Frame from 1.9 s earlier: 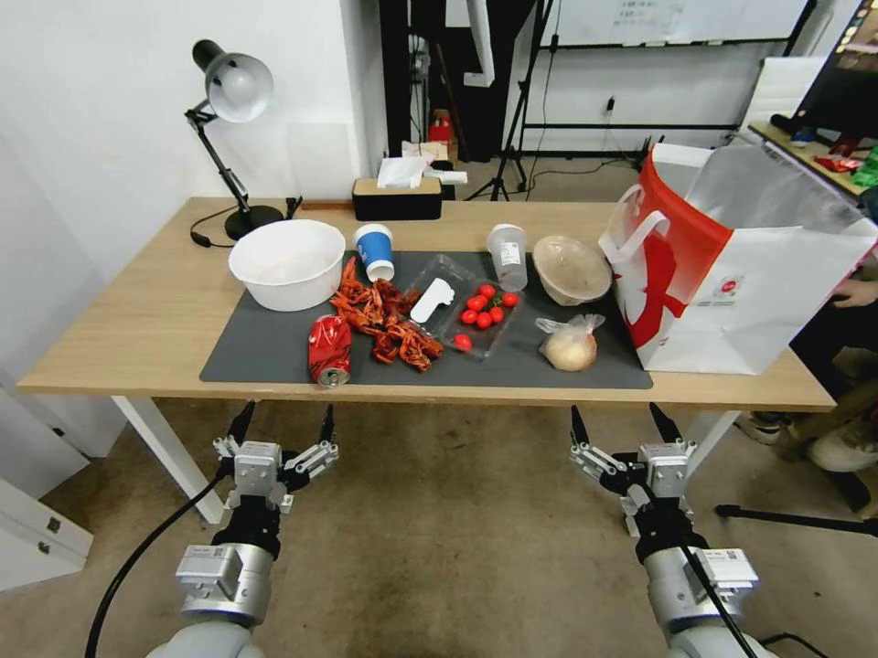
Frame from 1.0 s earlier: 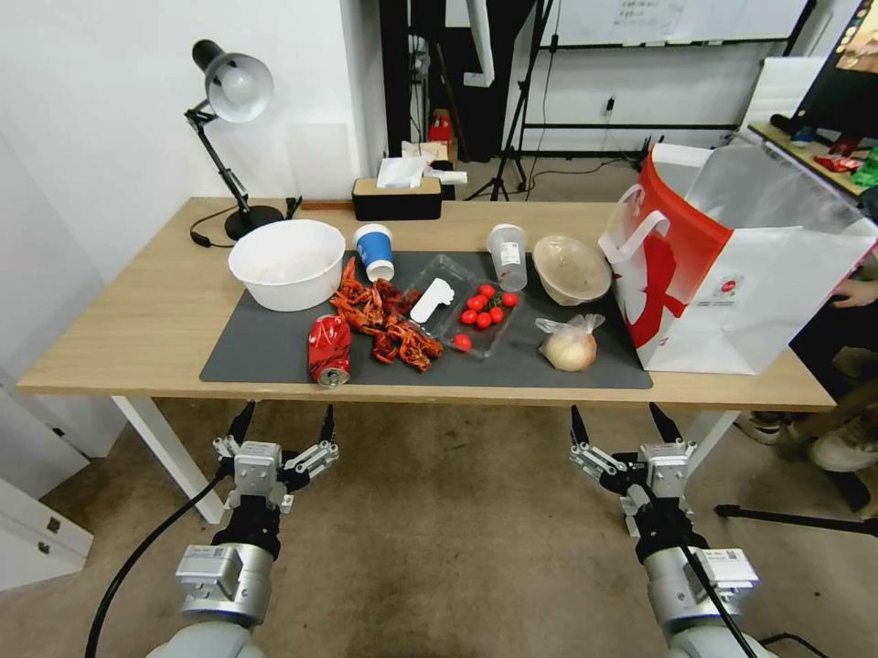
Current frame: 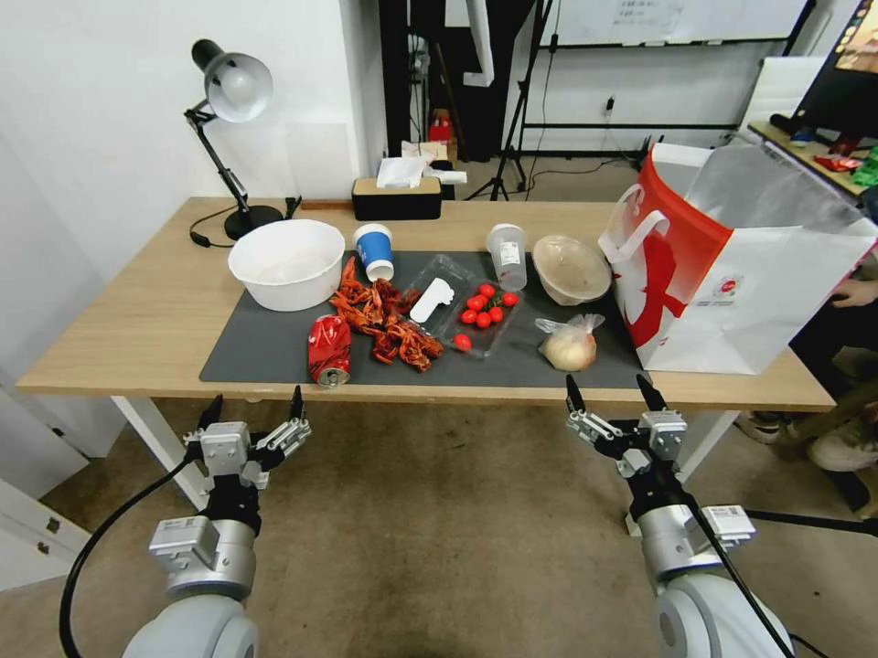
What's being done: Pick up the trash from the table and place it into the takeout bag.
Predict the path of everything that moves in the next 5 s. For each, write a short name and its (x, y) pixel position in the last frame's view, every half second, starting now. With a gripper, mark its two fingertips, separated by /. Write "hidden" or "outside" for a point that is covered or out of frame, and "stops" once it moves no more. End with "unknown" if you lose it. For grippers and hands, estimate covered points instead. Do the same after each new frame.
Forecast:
bun in clear plastic bag: (569, 344) (569, 344) (569, 342) (570, 341) (572, 333) (598, 274) (635, 199) hidden hidden hidden hidden
robot's left gripper: (223, 396)/(298, 387) (245, 390)/(318, 386) (241, 393)/(314, 389) (235, 395)/(308, 389) (234, 393)/(308, 388) (232, 391)/(306, 386) (228, 393)/(304, 387) stops
robot's right gripper: (639, 374)/(571, 375) (656, 361)/(590, 354) (613, 337)/(556, 334) (594, 343)/(543, 338) (581, 344)/(560, 341) (596, 282)/(591, 282) (704, 160)/(697, 161) (781, 167)/(773, 166) (803, 174)/(747, 169) (814, 181)/(728, 174) (773, 177)/(689, 173)

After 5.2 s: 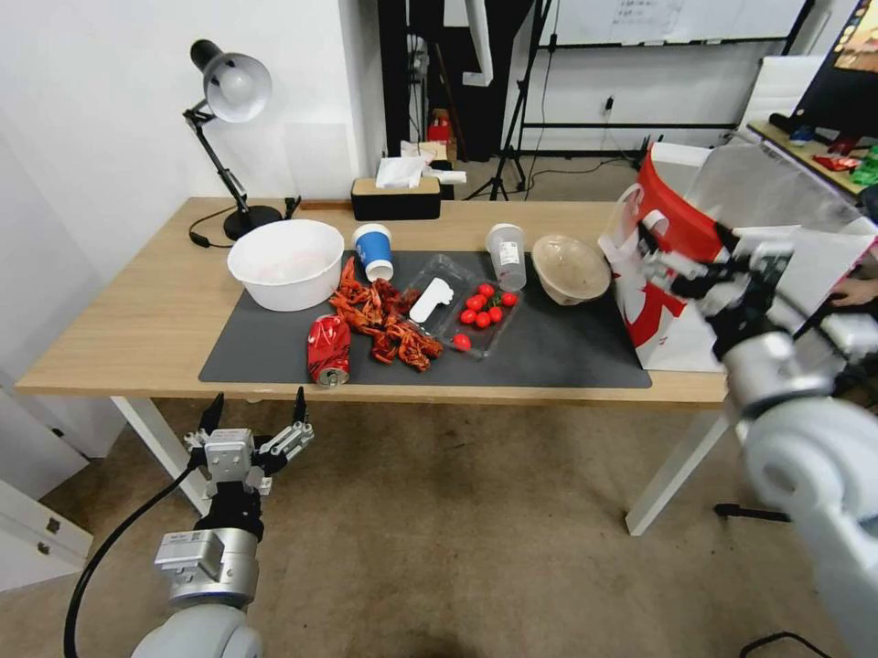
robot's right gripper: (723, 218)/(647, 216) (670, 341)/(602, 339) (655, 403)/(590, 400) (643, 394)/(578, 393) (608, 343)/(544, 346) (568, 292)/(506, 300) (555, 267)/(498, 278) (562, 256)/(508, 271) (572, 269)/(522, 285) (585, 270)/(535, 285) (591, 276)/(541, 292)

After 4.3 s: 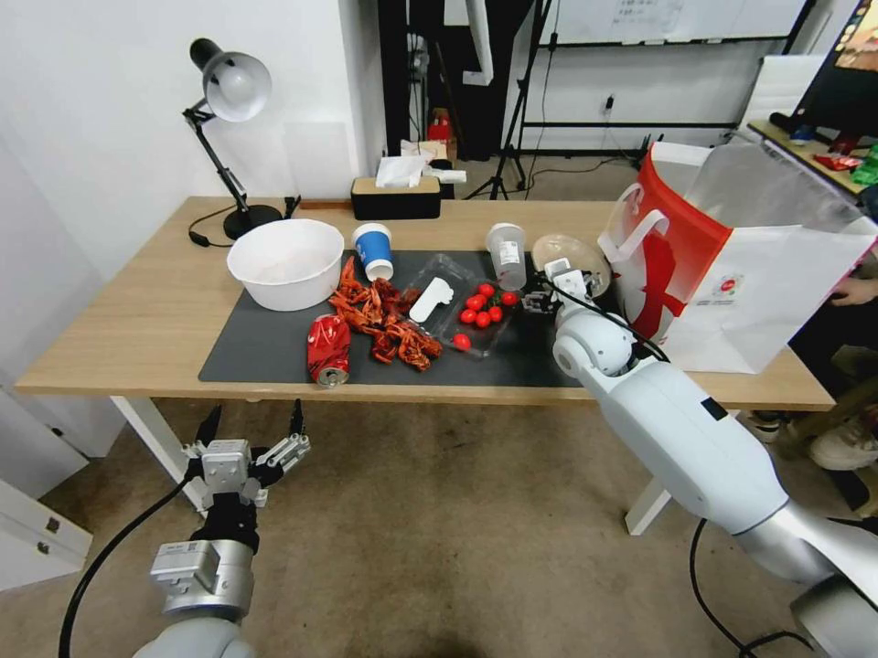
beige paper bowl: (571, 269) (573, 267) (576, 264) (578, 262) (578, 260) (578, 259) (583, 251) (587, 241) (553, 239) (653, 121) hidden
robot's right gripper: (582, 271)/(531, 286) (590, 274)/(539, 290) (591, 281)/(541, 296) (591, 284)/(543, 299) (579, 287)/(552, 294) (562, 283)/(559, 284) (572, 272)/(571, 272) (577, 273)/(576, 273) (542, 263)/(541, 263) (634, 159)/(632, 160) (758, 142)/(756, 142)

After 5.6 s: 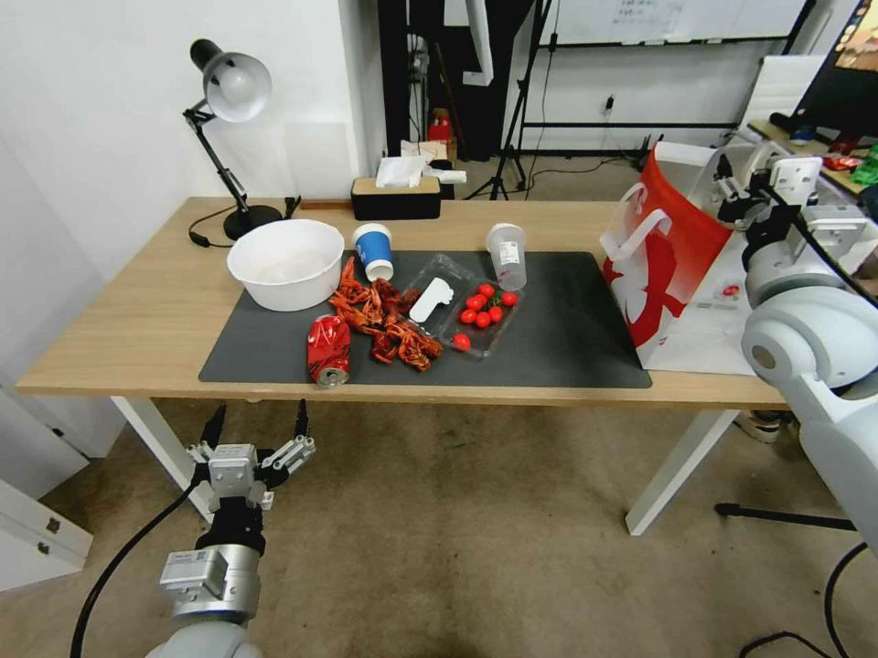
robot's right gripper: (782, 152)/(727, 154) (802, 153)/(708, 157) (740, 173)/(659, 170) (643, 300)/(578, 301) (633, 395)/(571, 393) (627, 397)/(566, 395) (603, 358)/(541, 361) (552, 272)/(493, 281) (541, 247)/(484, 249) stops

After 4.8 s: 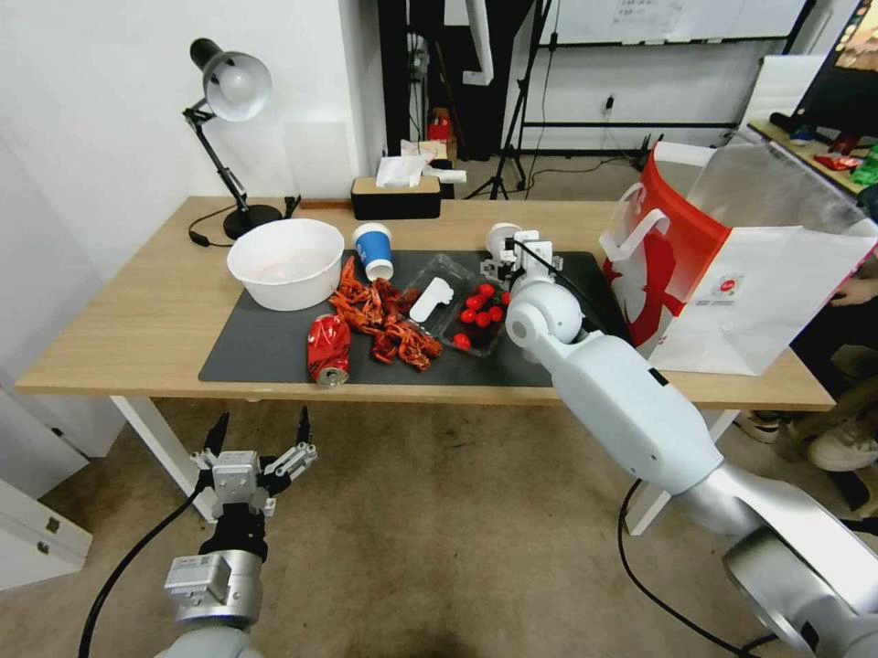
clear plastic cup with lid: (508, 256) (508, 256) (508, 256) (508, 256) (508, 256) (509, 255) (509, 255) (516, 240) (525, 224) (548, 200) (619, 152)
robot's right gripper: (543, 252)/(491, 253) (536, 251)/(486, 251) (541, 256)/(491, 257) (538, 260)/(489, 262) (540, 269)/(492, 270) (540, 275)/(492, 276) (526, 278)/(500, 277) (530, 273)/(504, 273) (545, 256)/(516, 258) (567, 231)/(535, 233) (646, 186)/(606, 190)

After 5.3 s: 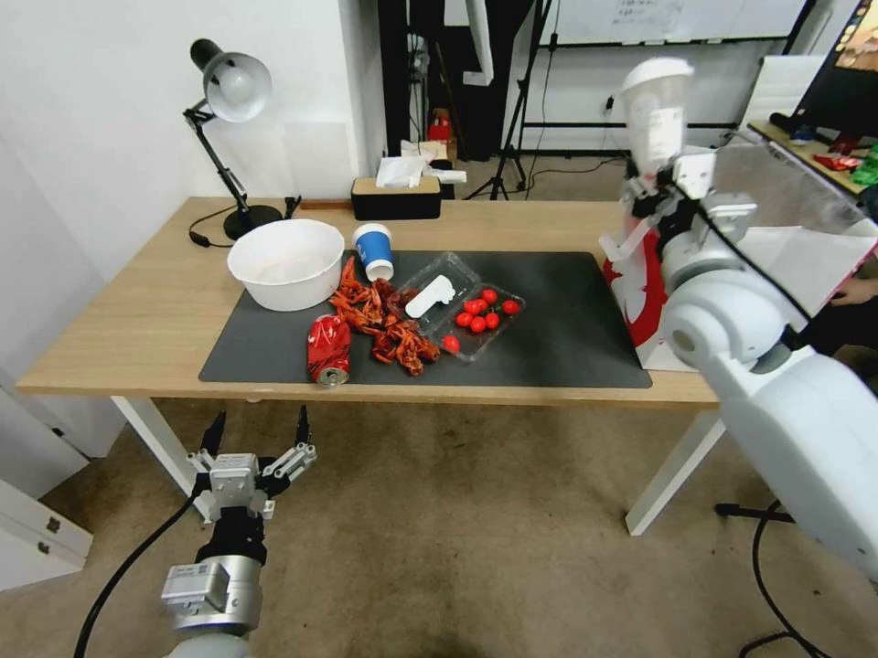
clear plastic cup with lid: (657, 118) (722, 107) (759, 132) hidden hidden hidden hidden hidden hidden hidden hidden
robot's left gripper: (226, 412)/(303, 408) (221, 410)/(300, 405) (222, 409)/(301, 405) (221, 408)/(300, 404) (224, 408)/(303, 404) (223, 408)/(302, 404) (223, 408)/(301, 404) (225, 408)/(303, 404) (230, 408)/(305, 404) (253, 364)/(318, 367) (298, 358)/(357, 368)
robot's right gripper: (682, 152)/(638, 155) (765, 145)/(717, 144) (781, 175)/(722, 170) (797, 174)/(710, 169) (770, 155)/(684, 151) (686, 208)/(612, 207) (641, 306)/(575, 309) (637, 383)/(573, 384) (638, 406)/(574, 403) (629, 387)/(565, 386) (627, 382)/(562, 382)

